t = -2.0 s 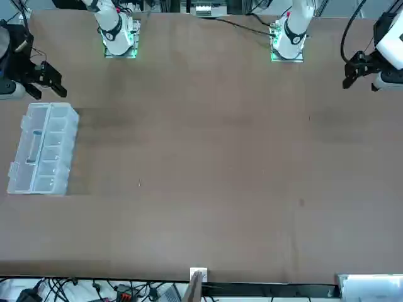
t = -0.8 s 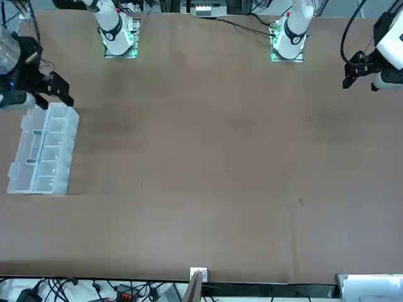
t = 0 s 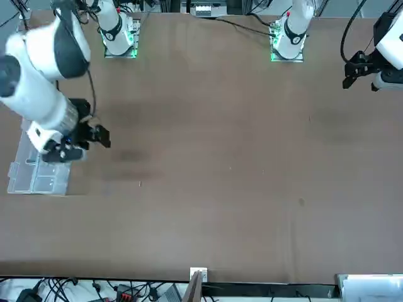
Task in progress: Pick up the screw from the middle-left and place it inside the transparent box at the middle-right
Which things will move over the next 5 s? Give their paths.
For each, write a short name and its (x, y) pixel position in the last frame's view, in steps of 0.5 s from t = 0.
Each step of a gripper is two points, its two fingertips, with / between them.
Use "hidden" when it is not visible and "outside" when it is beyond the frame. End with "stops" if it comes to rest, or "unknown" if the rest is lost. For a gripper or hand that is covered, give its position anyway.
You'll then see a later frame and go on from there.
left gripper: (108, 147)/(86, 150) (122, 162)/(103, 164) (134, 171)/(116, 173) (137, 176)/(121, 177) (139, 181)/(124, 182) (143, 185)/(128, 186) (145, 186)/(131, 187) (145, 186)/(132, 187) stops

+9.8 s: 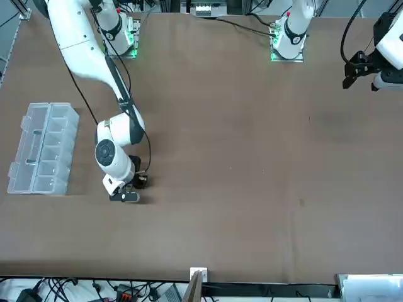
left gripper: (142, 187)/(139, 187) (142, 187)/(139, 187) (138, 187)/(135, 187) (134, 187)/(131, 187) (101, 177)/(98, 177) (72, 168)/(69, 169) (54, 165)/(51, 166) (50, 164)/(47, 165) (51, 162)/(45, 164) (53, 160)/(42, 164) (54, 157)/(39, 164)

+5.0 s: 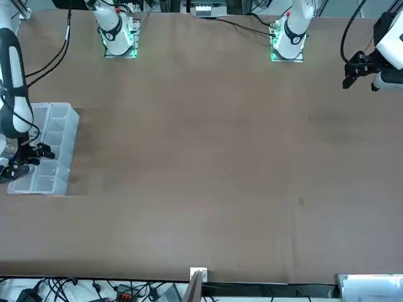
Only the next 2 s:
left gripper: (54, 157)/(39, 164) (41, 153)/(23, 161) (18, 138)/(0, 146) (31, 128)/(5, 134) (50, 118)/(23, 121)

